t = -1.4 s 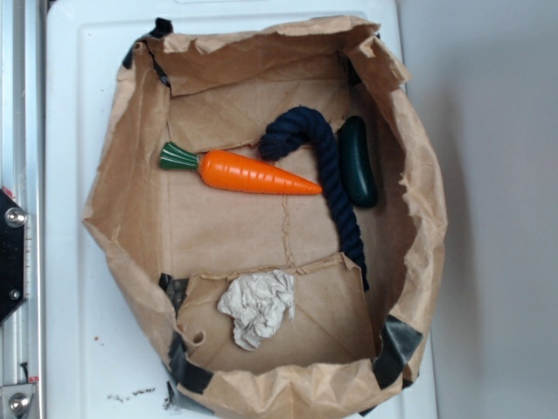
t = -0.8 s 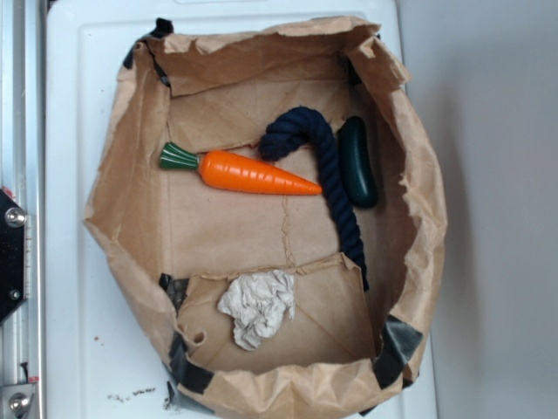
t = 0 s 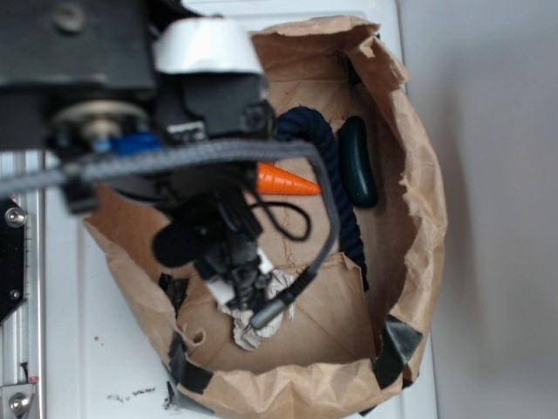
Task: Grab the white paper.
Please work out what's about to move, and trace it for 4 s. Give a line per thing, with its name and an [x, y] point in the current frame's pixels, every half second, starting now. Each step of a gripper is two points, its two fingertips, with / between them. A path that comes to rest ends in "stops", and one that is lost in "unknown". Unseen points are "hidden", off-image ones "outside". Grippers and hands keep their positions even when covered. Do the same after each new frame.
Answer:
crumpled white paper: [256, 306] [256, 306] [256, 306] [256, 306] [256, 306] hidden [296, 325] hidden hidden
black robot gripper: [235, 284]/[201, 188] [246, 295]/[215, 209] [250, 306]/[219, 223] [259, 321]/[230, 240] [272, 336]/[244, 260] [279, 348]/[253, 276] [279, 367]/[261, 294] [308, 359]/[295, 295] [330, 348]/[320, 292]

